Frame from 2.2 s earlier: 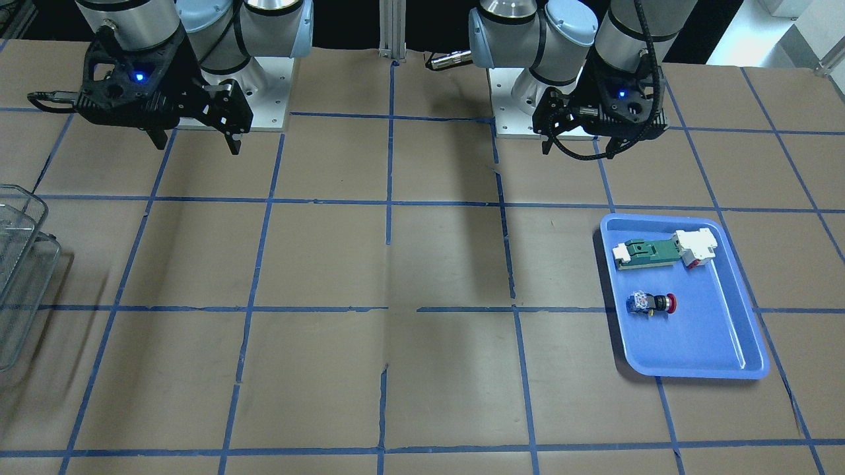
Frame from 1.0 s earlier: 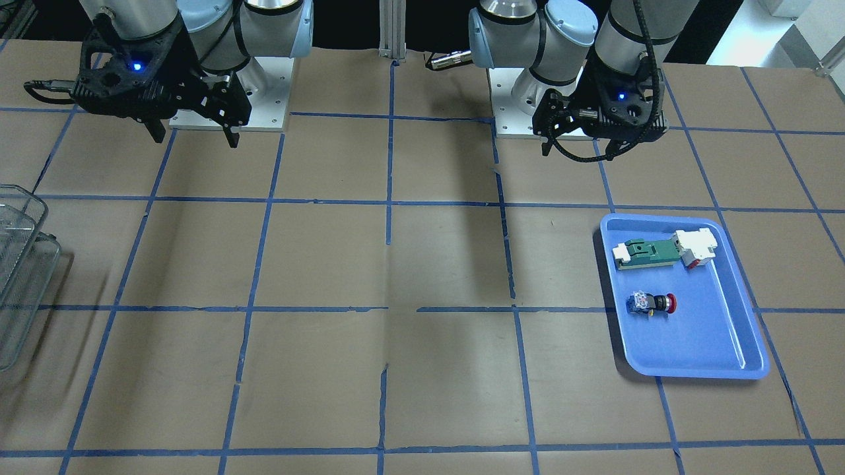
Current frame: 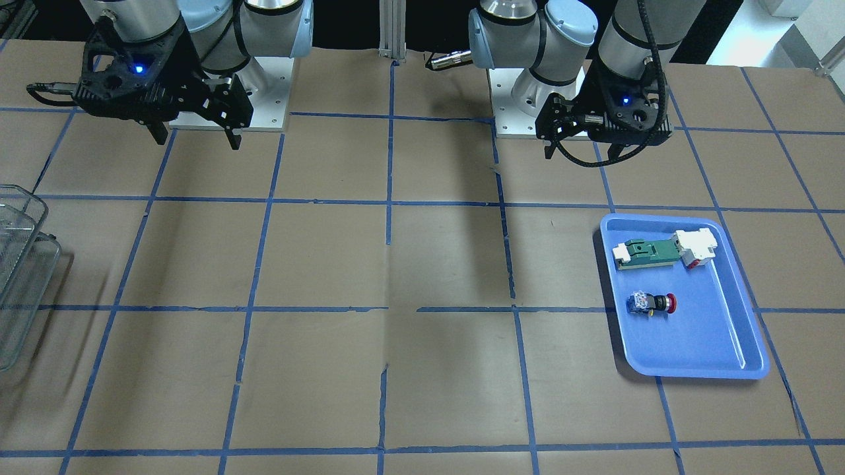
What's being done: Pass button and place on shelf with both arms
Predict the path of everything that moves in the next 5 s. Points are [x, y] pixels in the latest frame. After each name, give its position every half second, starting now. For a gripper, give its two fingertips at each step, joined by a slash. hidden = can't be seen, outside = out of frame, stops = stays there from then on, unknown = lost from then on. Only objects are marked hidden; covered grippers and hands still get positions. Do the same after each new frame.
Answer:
robot's left gripper: [608, 159]/[551, 156] [671, 173]/[619, 182] [762, 198]/[728, 223] [784, 231]/[771, 265] [757, 271]/[762, 311] [718, 286]/[728, 328] [696, 282]/[708, 324] [678, 282]/[693, 325] [666, 282]/[680, 324] [662, 284]/[674, 324] [660, 291]/[669, 320]

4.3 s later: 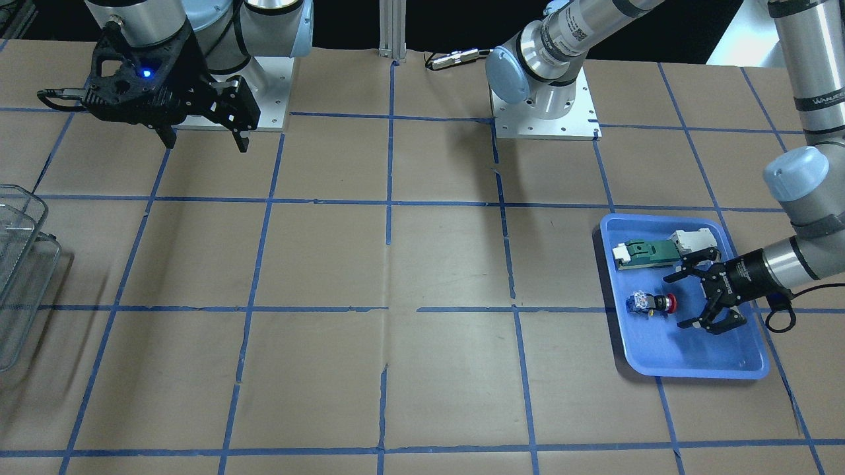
red-capped push button: [652, 303] [652, 303] [652, 303] [637, 301] [607, 295] [574, 289] [458, 252] [371, 233] [328, 215] [303, 197] [293, 187]
robot's left gripper: [664, 283]/[677, 324] [661, 286]/[672, 323] [659, 297]/[664, 315] [663, 296]/[669, 314] [660, 292]/[666, 311] [590, 283]/[596, 306] [473, 245]/[477, 270] [384, 226]/[387, 250] [346, 208]/[348, 232] [322, 193]/[323, 216] [311, 179]/[312, 202]
robot's right gripper: [242, 148]/[176, 144] [242, 148]/[175, 144] [242, 148]/[176, 144] [242, 148]/[176, 144] [242, 146]/[175, 143] [245, 141]/[180, 136] [267, 138]/[204, 140] [273, 124]/[209, 146] [284, 113]/[237, 156] [275, 120]/[256, 172] [268, 142]/[260, 194]

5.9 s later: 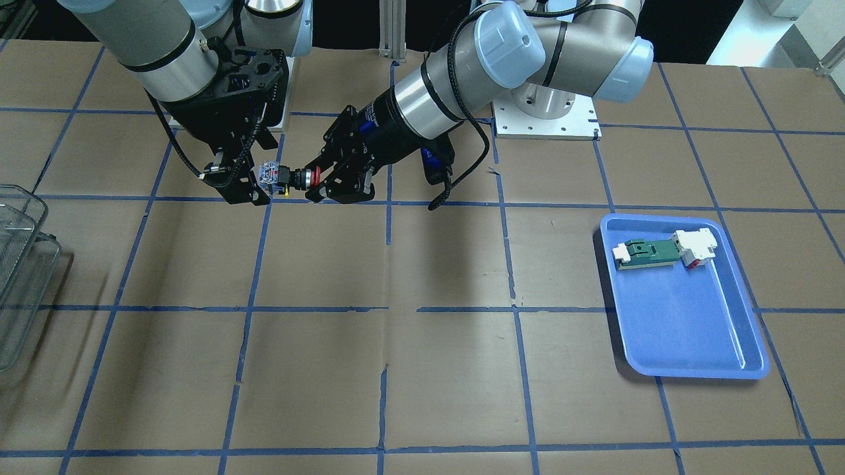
red-capped push button: [289, 177] [289, 174] [289, 171] [290, 170] [290, 170] [250, 184] [147, 204] [25, 226] hidden hidden hidden
robot's left gripper: [309, 174]/[310, 197] [309, 170]/[310, 193] [308, 167]/[309, 190] [308, 164]/[309, 187] [309, 148]/[315, 194] [345, 173]/[356, 225] [469, 232]/[480, 280] [584, 231]/[566, 269] [637, 193]/[592, 218] [639, 157]/[589, 179] [636, 155]/[583, 172]
robot's right gripper: [272, 149]/[264, 201] [277, 153]/[270, 199] [278, 170]/[275, 193] [278, 170]/[274, 193] [278, 170]/[274, 192] [251, 178]/[247, 201] [116, 199]/[107, 223] outside outside outside outside

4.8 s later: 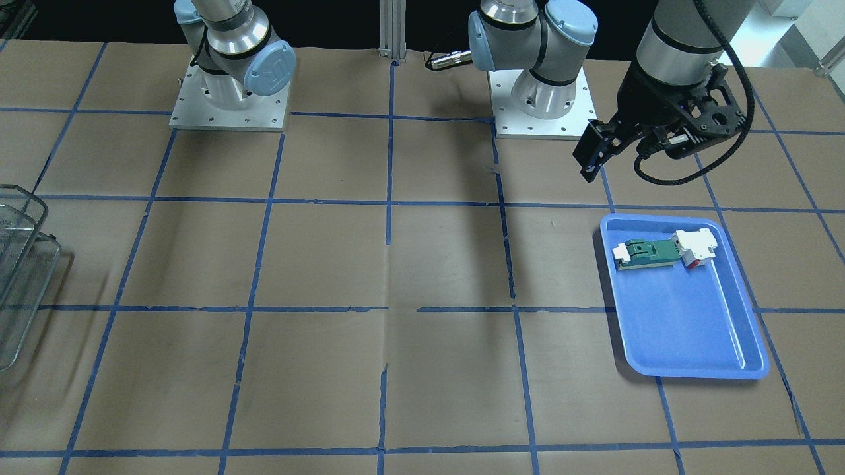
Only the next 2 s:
robot's left gripper: [638, 157]/[587, 177] [632, 153]/[576, 163] [622, 157]/[566, 165] [615, 158]/[559, 163] [608, 150]/[552, 154]
robot's right gripper: outside [48, 162]/[7, 213] [164, 143]/[109, 183] [229, 158]/[163, 177] [233, 168]/[167, 168]

